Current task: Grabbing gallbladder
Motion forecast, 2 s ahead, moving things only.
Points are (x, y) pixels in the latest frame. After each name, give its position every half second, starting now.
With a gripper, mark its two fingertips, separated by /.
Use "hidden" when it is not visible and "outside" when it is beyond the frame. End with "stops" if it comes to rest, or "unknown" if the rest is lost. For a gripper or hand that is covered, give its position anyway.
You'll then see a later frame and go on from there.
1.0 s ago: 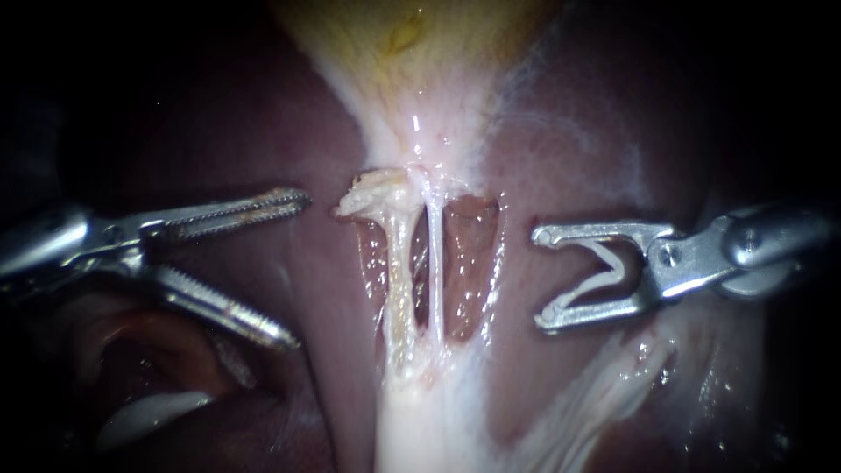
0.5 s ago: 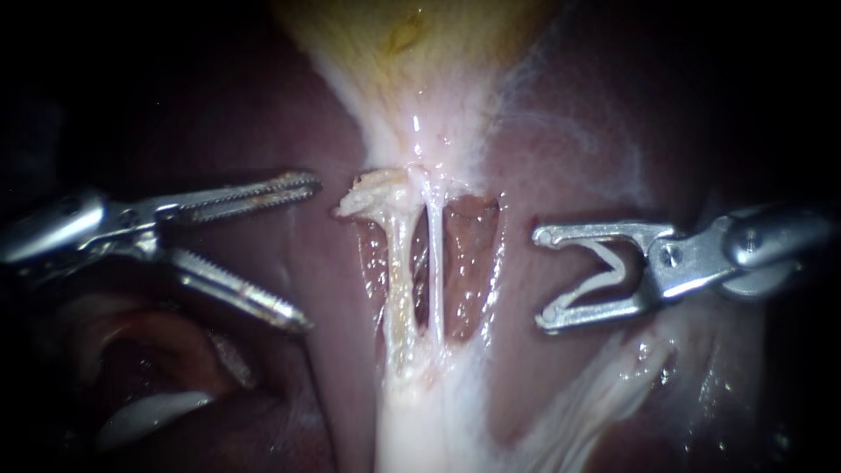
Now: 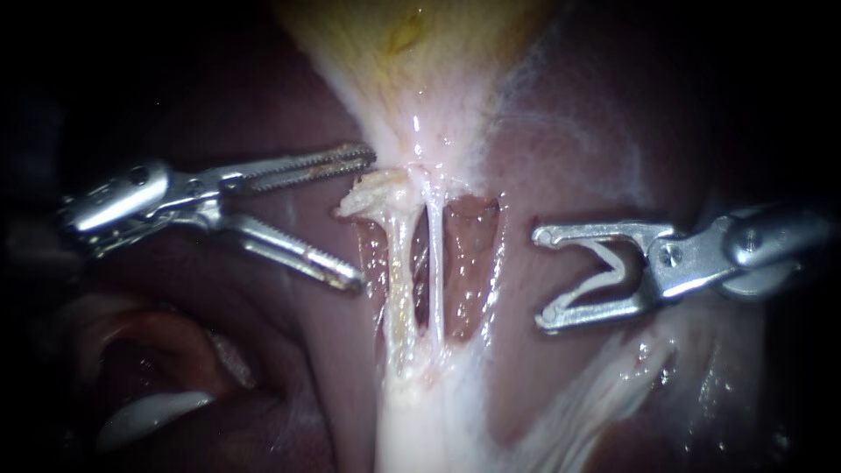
left gripper: (373, 155)/(364, 285) (392, 164)/(384, 271) (380, 171)/(374, 248) (360, 178)/(356, 224) (340, 185)/(339, 199)

